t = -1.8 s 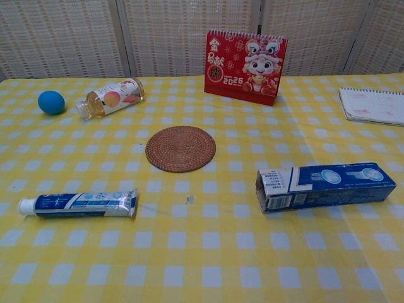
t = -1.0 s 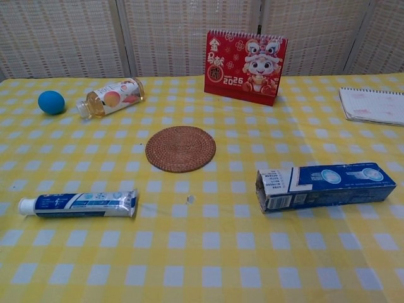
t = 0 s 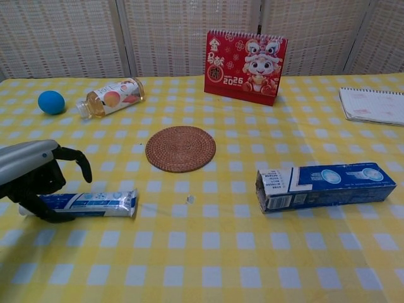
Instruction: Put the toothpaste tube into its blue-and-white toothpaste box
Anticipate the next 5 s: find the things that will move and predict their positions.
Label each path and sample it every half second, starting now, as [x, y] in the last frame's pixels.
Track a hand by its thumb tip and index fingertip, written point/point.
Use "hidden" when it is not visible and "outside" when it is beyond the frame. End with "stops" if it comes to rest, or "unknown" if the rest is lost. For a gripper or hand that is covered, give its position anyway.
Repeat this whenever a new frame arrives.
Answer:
toothpaste tube: [80, 205] [80, 205] [80, 204] [81, 203] [84, 198] [96, 181] [98, 145] [87, 131] [78, 126] [73, 123] [58, 89]
blue-and-white toothpaste box: [324, 187] [324, 187] [324, 187] [324, 187] [324, 187] [324, 187] [324, 187] [324, 187] [324, 187] [328, 190] [317, 172]
left robot hand: [74, 218]/[89, 182] [87, 219]/[102, 185] [99, 219]/[112, 188] [107, 211]/[115, 189] [108, 200]/[114, 177] [105, 172]/[105, 140] [93, 132]/[83, 86] [78, 119]/[65, 70] [68, 114]/[53, 67] [63, 110]/[47, 64] [48, 75]/[20, 27]
right robot hand: outside outside outside outside outside outside [384, 189]/[343, 144] [355, 201]/[318, 162] [329, 205]/[299, 167] [324, 199]/[307, 170] [317, 182]/[304, 150]

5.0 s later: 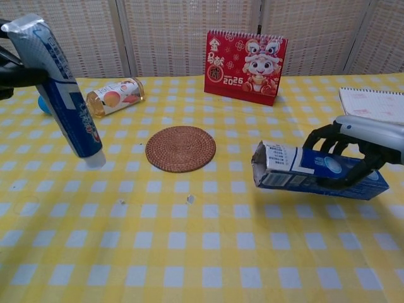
toothpaste tube: [58, 89] [77, 24] [108, 9] [126, 4] [139, 3] [146, 3] [149, 5] [152, 13] [158, 19] hidden hidden
blue-and-white toothpaste box: [317, 172] [270, 134] [222, 123] [201, 131] [182, 131] [186, 123] [185, 112] [182, 95] [183, 82] [187, 84] [235, 88]
left robot hand: [48, 75]/[20, 27] outside outside outside outside outside outside outside outside outside [39, 35]/[39, 17]
right robot hand: [317, 182]/[304, 150] [276, 149]/[271, 111] [227, 137]/[230, 101] [205, 145]/[211, 110] [187, 146]/[194, 112] [190, 137]/[199, 103] [190, 128]/[200, 94] [187, 114]/[200, 80] [189, 104]/[203, 68] [194, 105]/[208, 67] [241, 108]/[251, 65]

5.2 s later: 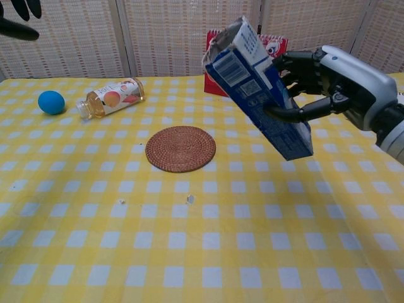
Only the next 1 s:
blue-and-white toothpaste box: [259, 90] [324, 148] [326, 178]
left robot hand: [39, 35]/[39, 17] [13, 41]/[15, 31] outside
right robot hand: [264, 109]/[272, 65] [324, 162]/[313, 121] [330, 187]/[305, 128]

